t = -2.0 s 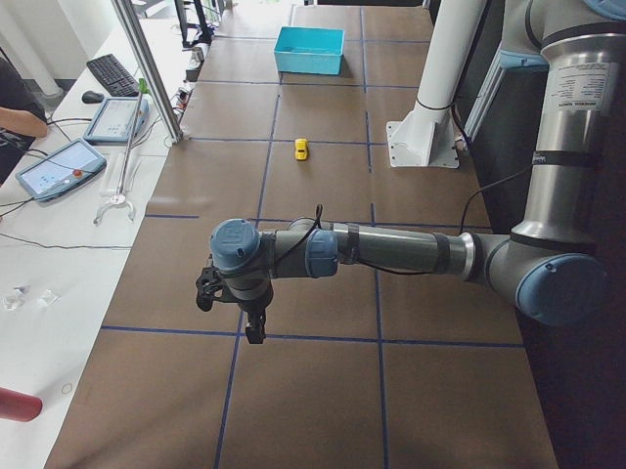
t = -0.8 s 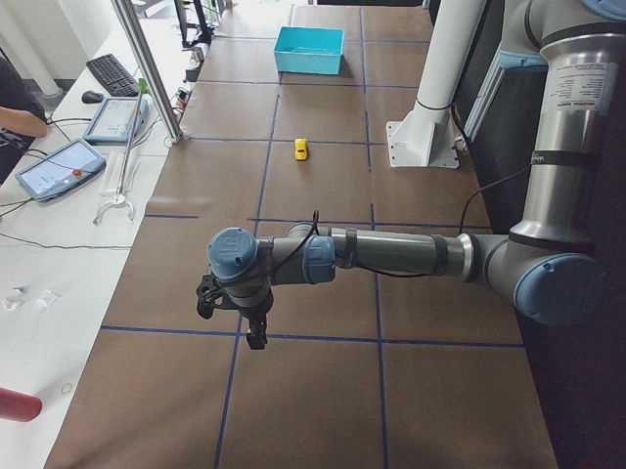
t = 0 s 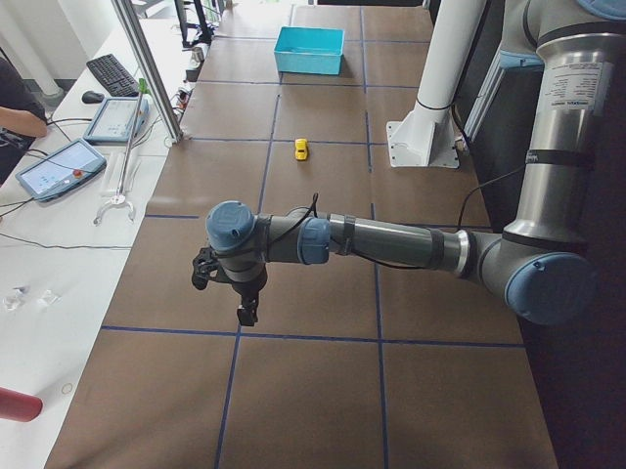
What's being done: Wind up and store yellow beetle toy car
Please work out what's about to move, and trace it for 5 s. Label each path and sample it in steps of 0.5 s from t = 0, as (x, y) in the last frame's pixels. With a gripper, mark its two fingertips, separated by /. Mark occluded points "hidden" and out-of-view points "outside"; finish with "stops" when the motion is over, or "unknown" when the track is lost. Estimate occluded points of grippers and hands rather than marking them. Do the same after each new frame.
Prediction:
robot's left gripper: (255, 321)/(261, 286) (239, 238)/(257, 214) (254, 174)/(276, 158) (280, 138)/(302, 128) (286, 113)/(307, 102) (289, 110)/(311, 103) (292, 115)/(314, 114) (286, 124)/(308, 125) (287, 133)/(308, 134) (288, 141)/(310, 140) (291, 144)/(309, 144)

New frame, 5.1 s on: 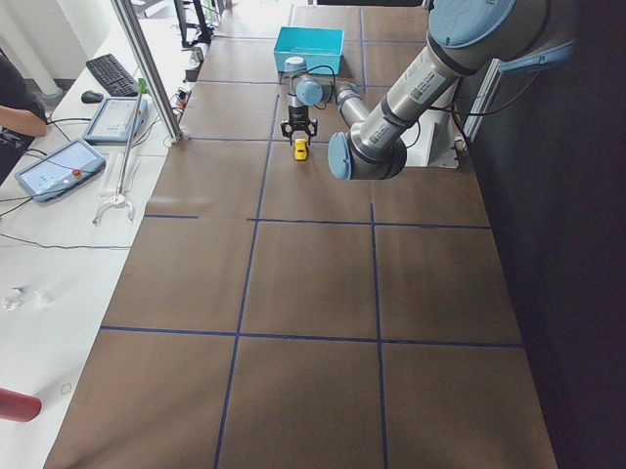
yellow beetle toy car: (301, 149) (301, 144) (298, 132) (296, 125) (296, 128) (296, 132) (295, 135) (296, 138) (297, 141) (297, 143) (297, 146)
robot's left gripper: (291, 145)/(309, 144) (296, 140)/(307, 139) (293, 124)/(304, 123) (290, 120)/(302, 120) (291, 122)/(302, 122) (290, 125)/(302, 126) (290, 131)/(301, 131) (290, 133)/(302, 133) (291, 135)/(303, 135) (292, 138)/(303, 138) (290, 140)/(302, 141)

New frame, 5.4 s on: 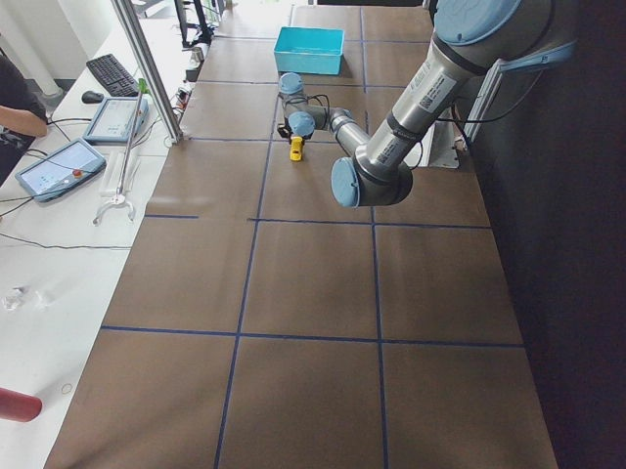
yellow beetle toy car: (296, 149) (296, 151) (297, 153) (298, 156) (299, 159) (300, 163) (300, 167) (300, 170) (302, 161) (312, 115) (316, 91)
robot's left gripper: (290, 143)/(302, 144) (291, 145)/(302, 146) (291, 148)/(303, 148) (292, 150)/(304, 150) (294, 154)/(305, 154) (294, 158)/(306, 158) (295, 162)/(307, 162) (295, 165)/(307, 165) (291, 164)/(311, 165) (286, 163)/(308, 165) (266, 168)/(289, 168)

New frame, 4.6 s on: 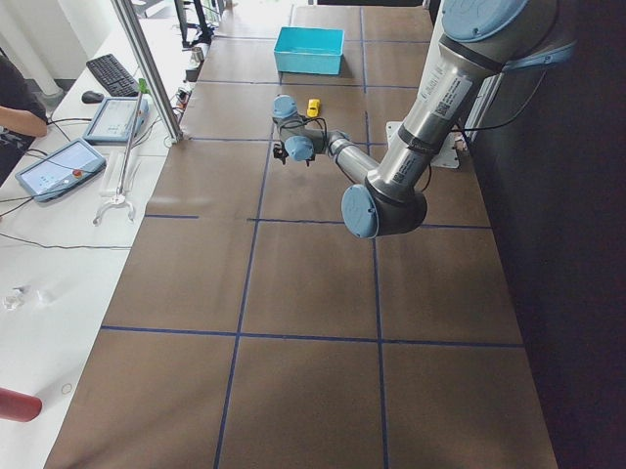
yellow beetle toy car: (313, 107) (317, 88) (318, 81) stops
robot's left gripper: (284, 163)/(306, 165) (263, 169)/(286, 169) (235, 182)/(261, 178) (212, 227)/(239, 213) (207, 278)/(231, 255) (235, 321)/(243, 288) (250, 340)/(251, 305) (248, 343)/(251, 307) (249, 345)/(251, 309) (251, 347)/(252, 312) (252, 349)/(253, 313)
robot's right gripper: outside outside outside outside (314, 0)/outside (312, 11)/(311, 3) (309, 14)/(305, 6) (306, 19)/(298, 12) (315, 35)/(301, 30) (322, 52)/(304, 47) (323, 60)/(304, 58)

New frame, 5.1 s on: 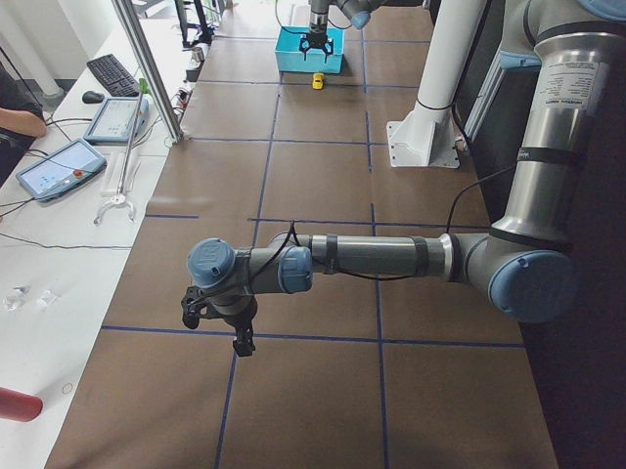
yellow beetle toy car: (318, 81) (318, 81) (318, 81) (318, 81) (318, 80) (316, 77) (315, 75) (313, 61) (310, 42) (309, 34) (310, 37)
robot's left gripper: (252, 349)/(254, 314) (256, 352)/(257, 316) (257, 353)/(258, 317) (258, 354)/(259, 318) (261, 356)/(261, 320) (261, 356)/(261, 320) (260, 355)/(261, 319) (260, 355)/(260, 319) (259, 350)/(260, 314) (267, 353)/(266, 315) (253, 344)/(254, 307)
robot's right gripper: (323, 62)/(304, 61) (324, 69)/(306, 68) (326, 71)/(307, 71) (326, 75)/(308, 75) (326, 77)/(308, 78) (323, 79)/(310, 79) (320, 76)/(313, 76) (316, 62)/(308, 62) (313, 39)/(304, 39) (312, 29)/(304, 29) (313, 32)/(305, 32)

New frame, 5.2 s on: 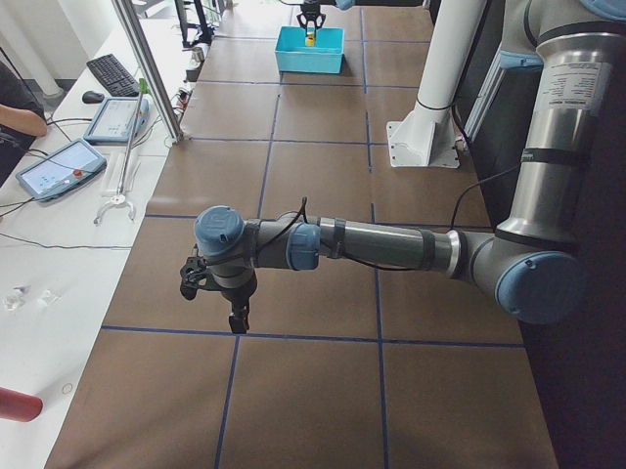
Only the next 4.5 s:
yellow beetle toy car: (310, 39) (313, 43) (316, 48) (318, 51) stops
robot's left gripper: (246, 329)/(250, 293) (248, 312)/(255, 280) stops
robot's right gripper: (312, 37)/(305, 37) (314, 50)/(307, 49) (318, 52)/(311, 52) (320, 53)/(312, 53) (325, 51)/(307, 50) (321, 42)/(304, 41) (312, 17)/(298, 12) outside outside outside

